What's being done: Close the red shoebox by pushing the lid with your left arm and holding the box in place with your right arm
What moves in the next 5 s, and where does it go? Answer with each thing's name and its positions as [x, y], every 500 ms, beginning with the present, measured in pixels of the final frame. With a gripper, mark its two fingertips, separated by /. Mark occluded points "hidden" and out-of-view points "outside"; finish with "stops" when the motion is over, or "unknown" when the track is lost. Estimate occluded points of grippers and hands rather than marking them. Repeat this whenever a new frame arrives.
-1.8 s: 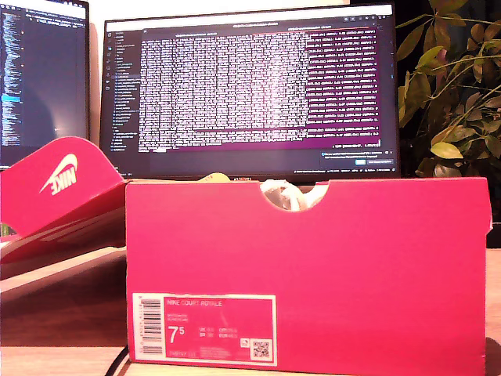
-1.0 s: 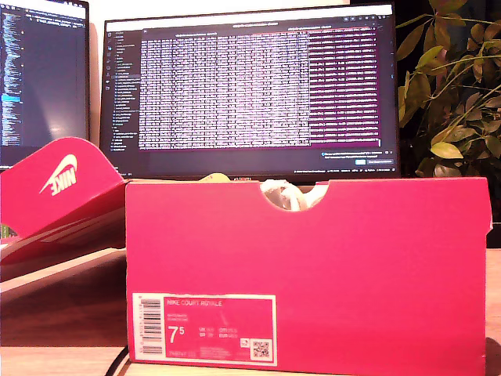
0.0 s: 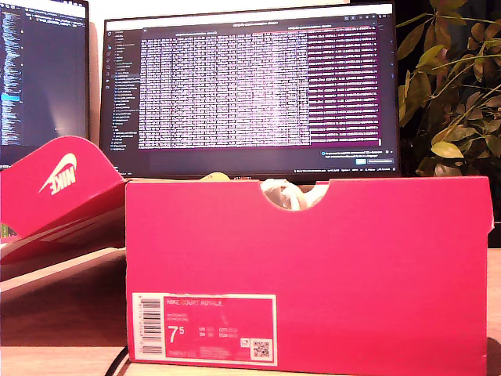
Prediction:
red Nike shoebox: [270, 261] [270, 261] [270, 261] [271, 261] [272, 260] [277, 258] [277, 245] [284, 241] [290, 237] [276, 238] [268, 249]
right gripper: outside outside outside outside outside [404, 240]/[409, 241] [400, 241]/[405, 243] [400, 241]/[405, 243] [400, 241]/[405, 243] [432, 237]/[436, 238] [444, 219]/[449, 221]

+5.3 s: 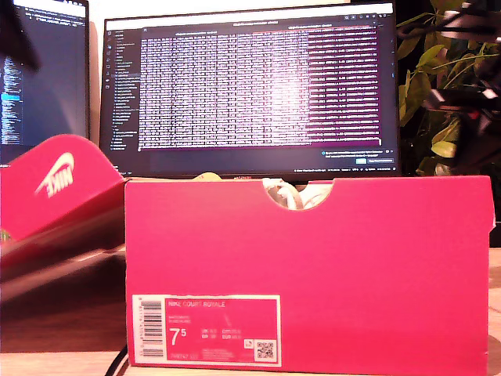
red Nike shoebox: [271, 261] [271, 261] [271, 261] [271, 261] [263, 259] [254, 249] [250, 226] [247, 203] [237, 207] [223, 231] [224, 221]
left gripper: [36, 72]/[40, 67] [25, 192]/[30, 187] [12, 230]/[16, 226] [8, 238]/[11, 234] [5, 235]/[8, 231] [2, 214]/[5, 210] [5, 167]/[8, 162] [8, 119]/[11, 114] [8, 70]/[12, 64] [6, 38]/[10, 33] outside
right gripper: [432, 197]/[437, 200] [421, 215]/[426, 217] [403, 230]/[408, 233] [391, 240]/[396, 242] [383, 255]/[388, 257] [377, 268]/[382, 270] [374, 268]/[379, 270] [371, 267]/[376, 270] stops

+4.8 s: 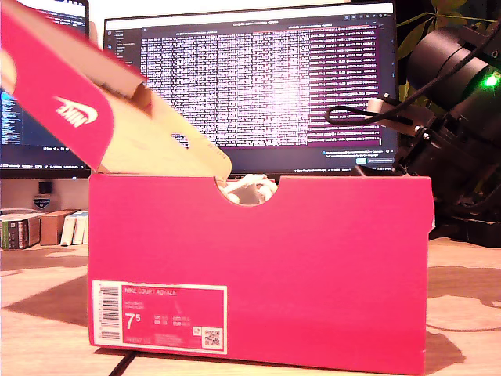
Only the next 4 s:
red Nike shoebox: [222, 224] [230, 219] [254, 227] [260, 259] [260, 267] stops
left gripper: outside [76, 56]/[80, 51] [197, 38]/[201, 33] outside outside outside outside outside outside
right gripper: [369, 267]/[374, 269] [376, 266]/[381, 268] [409, 258]/[414, 261] [466, 150]/[471, 153] [433, 111]/[437, 114] [385, 138]/[389, 141] [362, 170]/[367, 172] [369, 150]/[374, 153] [407, 89]/[412, 92]

